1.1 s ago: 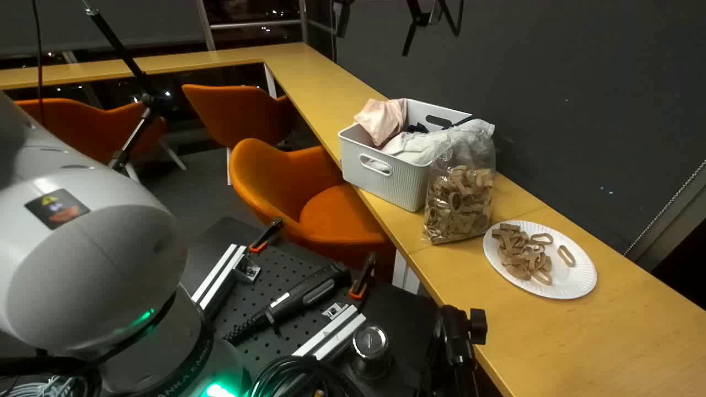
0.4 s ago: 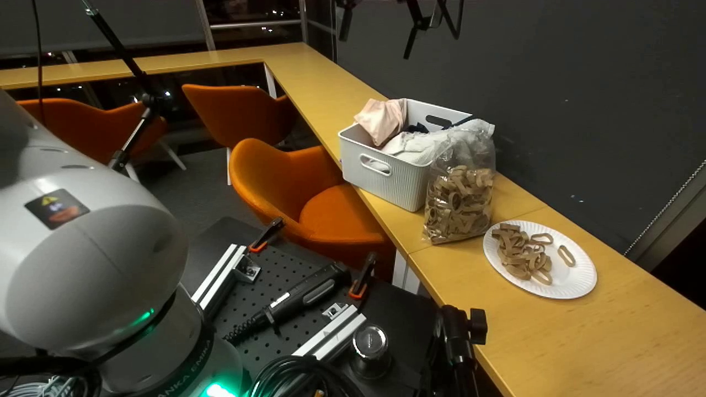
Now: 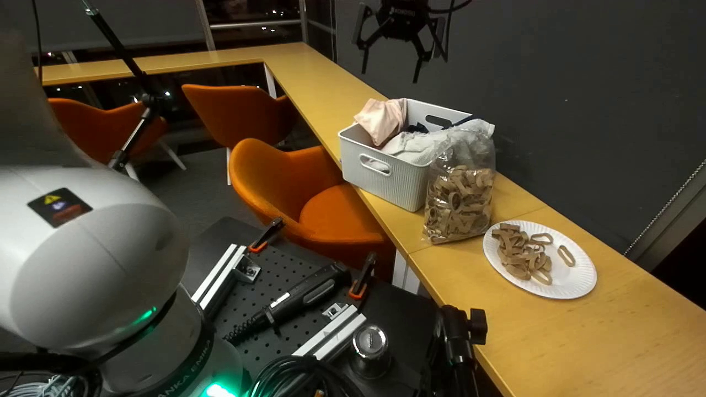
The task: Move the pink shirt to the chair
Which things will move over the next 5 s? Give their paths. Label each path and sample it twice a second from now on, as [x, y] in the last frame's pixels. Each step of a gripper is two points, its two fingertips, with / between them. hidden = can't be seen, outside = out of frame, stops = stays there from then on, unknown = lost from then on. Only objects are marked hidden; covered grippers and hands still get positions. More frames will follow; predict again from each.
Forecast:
pink shirt: [381, 121] [381, 121] [381, 121] [381, 121] [381, 121] [381, 121] [382, 121] [384, 121] [383, 120] [363, 118] [342, 116]
gripper: [413, 83]/[367, 75] [411, 77]/[374, 79] [421, 98]/[389, 102] [405, 112]/[377, 116] [393, 113]/[368, 118] [389, 110]/[365, 117] [386, 113]/[371, 118] [380, 114]/[379, 115] [384, 106]/[383, 106] [385, 83]/[383, 83] [341, 77]/[339, 77]

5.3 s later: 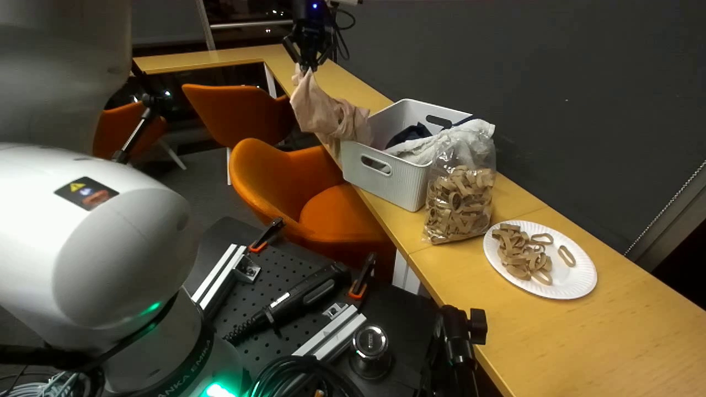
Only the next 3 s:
pink shirt: [329, 115] [325, 125] [321, 134] [306, 147] [261, 165] [259, 182] [260, 206]
gripper: [311, 83]/[309, 83] [325, 101]/[324, 101] [319, 122]/[318, 122] [284, 128]/[283, 128] [248, 131]/[247, 131] [235, 136]/[232, 136] [241, 134]/[228, 127]

